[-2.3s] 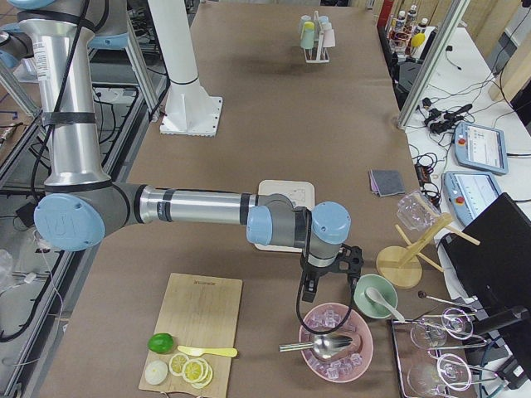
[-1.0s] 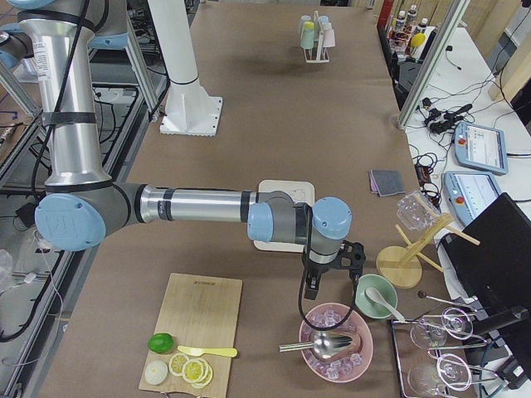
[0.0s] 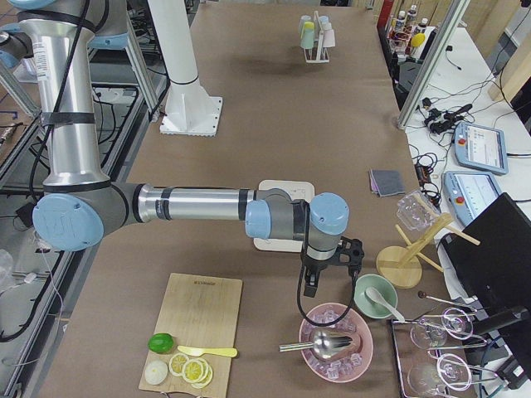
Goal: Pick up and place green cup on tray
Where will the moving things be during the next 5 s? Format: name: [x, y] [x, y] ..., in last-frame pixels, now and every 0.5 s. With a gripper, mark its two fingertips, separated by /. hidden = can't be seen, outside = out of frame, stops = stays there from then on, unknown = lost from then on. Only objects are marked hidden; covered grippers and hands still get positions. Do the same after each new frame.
cream rectangular tray: [285, 216] [285, 216] [285, 216] [285, 216] [285, 216] [285, 216] [285, 216] [285, 216] [287, 216] [289, 216] [290, 193]
robot's left gripper: [294, 2]/[293, 7] [293, 2]/[290, 6] outside/[292, 4] [299, 2]/[293, 7] [297, 3]/[288, 11] [299, 6]/[289, 15] [303, 18]/[289, 28] [309, 22]/[294, 28] [313, 29]/[298, 31] [310, 38]/[297, 36] [305, 45]/[292, 41]
robot's right gripper: [314, 261]/[310, 291] [307, 266]/[302, 295] [301, 267]/[296, 296] [297, 260]/[290, 287] [294, 248]/[289, 273] [289, 243]/[286, 267] [286, 243]/[283, 265] [284, 247]/[282, 266] [285, 249]/[284, 261] [286, 251]/[286, 253] [289, 231]/[289, 232]

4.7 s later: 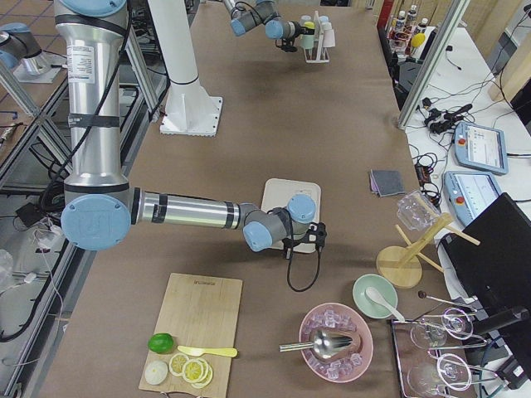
cream rectangular tray: [290, 216] [291, 179] [292, 143] [288, 122] [286, 115] stops
green cup: [307, 39] [307, 39] [307, 39] [307, 39] [307, 39] [308, 38] [309, 35] [311, 27] [313, 20] [314, 20] [315, 28]
robot's left gripper: [308, 41]/[295, 38] [305, 46]/[292, 41] [306, 51]/[294, 46] [308, 54]/[296, 49] [309, 52]/[297, 47] [310, 51]/[299, 47] [310, 50]/[301, 47] [310, 45]/[301, 43] [311, 35]/[302, 32] [317, 31]/[307, 30] [318, 37]/[309, 39]
robot's right gripper: [287, 248]/[287, 249] [292, 215]/[292, 216] [295, 166]/[295, 167] [290, 141]/[290, 142] [287, 135]/[287, 136] [286, 135]/[286, 138] [301, 139]/[301, 157] [300, 182]/[301, 203] [283, 222]/[285, 247] [281, 239]/[281, 266] [282, 240]/[281, 267]

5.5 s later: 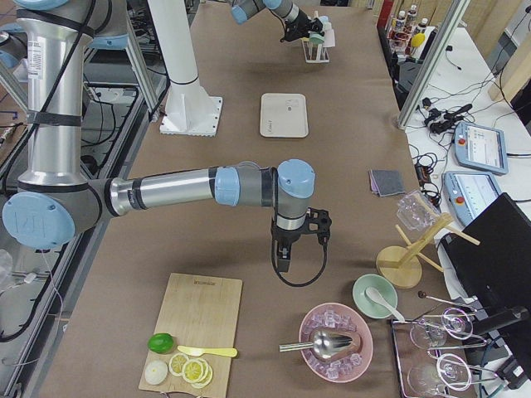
green cup: [316, 36] [312, 48] [308, 60] [303, 73] [297, 89] [293, 97] [290, 100] [289, 102] [288, 103] stops
robot's left gripper: [319, 43]/[309, 46] [322, 48]/[313, 53] [315, 63]/[305, 69] [308, 77]/[296, 84] [301, 93]/[288, 99] [297, 107]/[284, 111] [293, 109]/[281, 113] [292, 110]/[280, 113] [291, 110]/[280, 114] [292, 109]/[277, 114] [292, 106]/[277, 112]

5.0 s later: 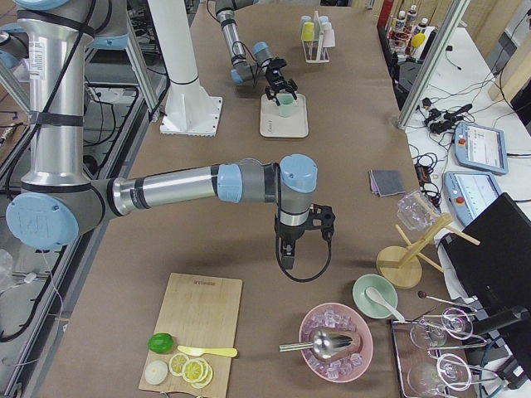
robot's left gripper: [292, 106]/[277, 112] [293, 99]/[277, 105] [303, 88]/[288, 97] [312, 74]/[299, 86] [316, 64]/[305, 78] [322, 50]/[312, 61] [321, 25]/[315, 32] [309, 9]/[307, 15] [296, 2]/[294, 7] [288, 1]/[288, 6] [286, 1]/[286, 7]

